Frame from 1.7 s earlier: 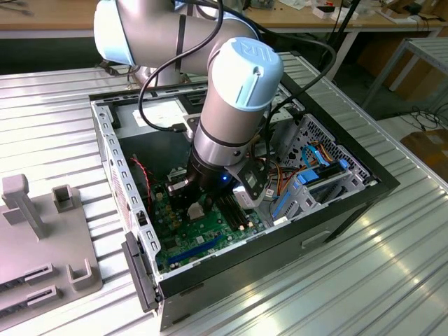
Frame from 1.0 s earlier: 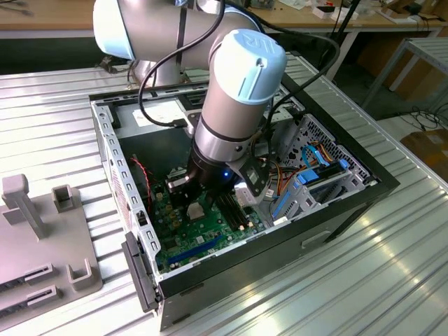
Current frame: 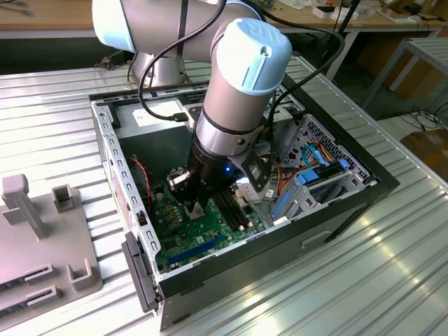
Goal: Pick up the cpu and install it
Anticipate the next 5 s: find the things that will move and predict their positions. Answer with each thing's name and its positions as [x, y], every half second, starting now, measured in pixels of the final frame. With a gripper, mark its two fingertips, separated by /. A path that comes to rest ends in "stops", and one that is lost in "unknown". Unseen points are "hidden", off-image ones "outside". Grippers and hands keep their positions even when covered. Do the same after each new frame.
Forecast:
gripper: [202, 204]/[188, 208] [196, 206]/[194, 206] [195, 206]/[195, 206] [195, 206]/[195, 206] [195, 206]/[195, 206] [195, 206]/[195, 206] [196, 205]/[195, 205] [196, 203]/[196, 203] [197, 203]/[196, 203] [204, 198]/[204, 198] [204, 198]/[204, 198]

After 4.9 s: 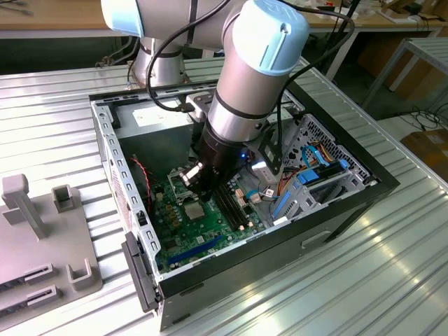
gripper: [204, 198]/[204, 198] [209, 196]/[209, 196] [211, 189]/[210, 189] [210, 187]/[210, 188] [210, 187]/[210, 188] [213, 191]/[213, 191] [214, 191]/[214, 191] [214, 191]/[214, 191] [215, 191]/[214, 191] stops

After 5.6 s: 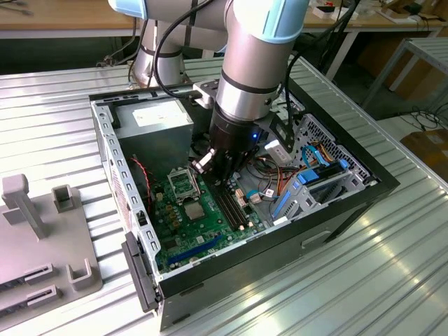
gripper: [219, 190]/[218, 190] [219, 189]/[219, 190] [219, 189]/[219, 189] [220, 189]/[220, 189] [222, 189]/[222, 189] [224, 188]/[224, 188] [225, 187]/[225, 187] [225, 184]/[224, 184] [223, 180]/[223, 181] stops

